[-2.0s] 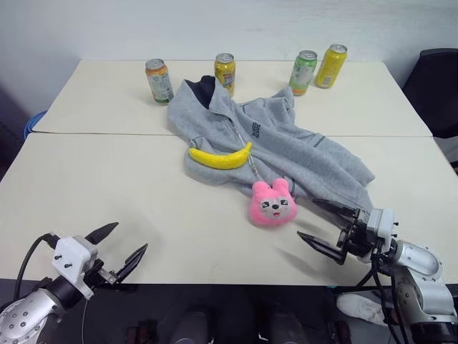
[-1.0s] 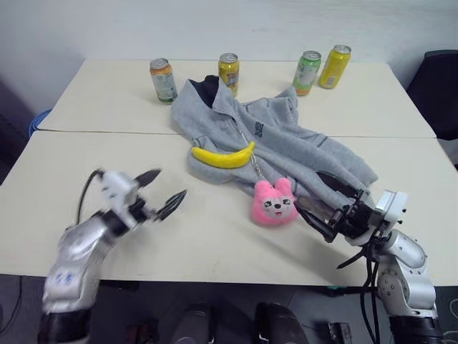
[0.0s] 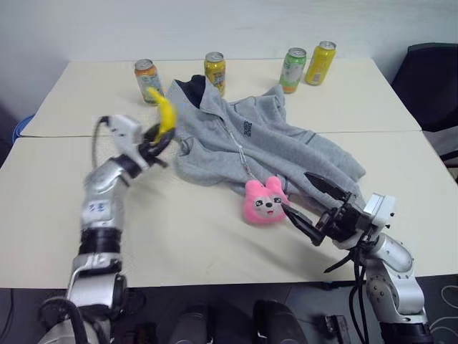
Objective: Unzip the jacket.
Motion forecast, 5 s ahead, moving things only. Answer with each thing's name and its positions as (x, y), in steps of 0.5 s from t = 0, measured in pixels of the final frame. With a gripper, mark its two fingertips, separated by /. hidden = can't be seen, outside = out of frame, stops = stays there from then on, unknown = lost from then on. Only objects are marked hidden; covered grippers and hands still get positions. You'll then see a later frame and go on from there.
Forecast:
yellow banana: (165, 115) (34, 226) hidden (21, 253) (27, 248) (30, 246) (25, 250) (25, 250) (21, 252) (16, 257) (15, 262)
gray hooded jacket: (259, 142) (268, 143) (267, 142) (266, 141) (272, 143) (274, 143) (261, 153) (265, 213) (260, 219) (257, 220) (252, 219)
pink plush keychain: (265, 202) (274, 203) (272, 204) (282, 204) (283, 205) (282, 205) (283, 218) (310, 288) (311, 299) (308, 299) (306, 296)
left gripper: (163, 122)/(175, 130) (23, 221)/(49, 217) (121, 148)/(150, 178) (202, 156)/(205, 183) (208, 163)/(212, 180) (212, 173)/(215, 179) (206, 198)/(208, 206) (197, 295)/(199, 304) (172, 236)/(174, 262) (169, 218)/(167, 251) (175, 239)/(174, 256)
right gripper: (304, 173)/(281, 204) (263, 186)/(255, 229) (286, 176)/(272, 208) (309, 180)/(289, 207) (322, 190)/(302, 212) (331, 199)/(314, 213) (336, 199)/(333, 204) (390, 239)/(389, 244) (410, 222)/(401, 233) (366, 174)/(347, 188) (335, 154)/(323, 162)

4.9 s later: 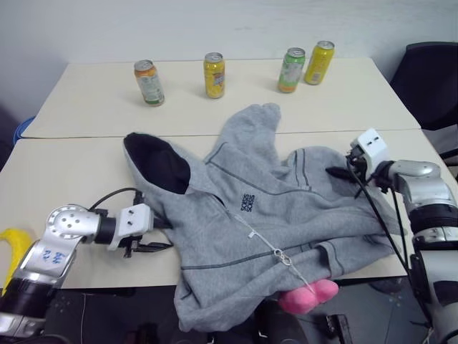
yellow banana: (17, 259) (6, 272) (14, 262) (12, 262) (17, 259) (20, 256) (24, 253) (22, 254) (25, 252) stops
gray hooded jacket: (253, 219) (249, 217) (253, 217) (253, 217) (256, 217) (246, 222) (241, 225) (240, 225) (242, 226) (241, 226) (250, 229)
pink plush keychain: (306, 296) (303, 295) (306, 297) (306, 297) (307, 297) (309, 302) (311, 307) (310, 306) (312, 307) (318, 305) (270, 203)
left gripper: (174, 226)/(173, 245) (179, 294)/(177, 299) (169, 249)/(175, 266) (159, 209)/(160, 242) (167, 223)/(169, 234) (148, 251)/(152, 259) (136, 250)/(143, 266) (174, 228)/(185, 271) (188, 231)/(195, 274) (199, 221)/(207, 260) (217, 211)/(228, 244)
right gripper: (340, 161)/(326, 170) (317, 126)/(315, 130) (339, 120)/(325, 133) (338, 181)/(332, 208) (313, 215)/(311, 247) (306, 224)/(307, 258) (309, 244)/(315, 281) (305, 265)/(310, 307) (277, 269)/(278, 296) (289, 244)/(289, 249) (281, 169)/(279, 177)

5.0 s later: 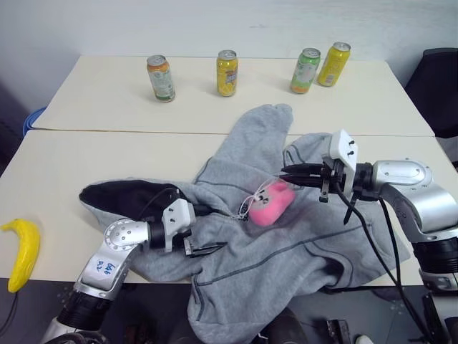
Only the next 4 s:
yellow banana: (25, 252) (17, 259) (19, 257) (14, 263) (22, 254) (19, 273) (20, 277) (16, 279) (8, 285)
gray hooded jacket: (250, 229) (242, 230) (241, 230) (238, 230) (246, 230) (241, 228) (238, 227) (233, 226) (228, 225)
pink plush keychain: (270, 203) (258, 208) (247, 209) (258, 203) (344, 171) hidden hidden (457, 166) (454, 160)
left gripper: (217, 211)/(228, 244) (206, 218)/(211, 251) (174, 222)/(185, 259) (217, 206)/(221, 239) (214, 211)/(220, 243) (201, 217)/(206, 250) (195, 218)/(200, 250) (189, 216)/(197, 247) (183, 216)/(192, 247)
right gripper: (281, 169)/(279, 177) (314, 180)/(307, 207) (258, 201)/(242, 216) (263, 199)/(260, 206) (346, 168)/(345, 176) outside outside outside outside

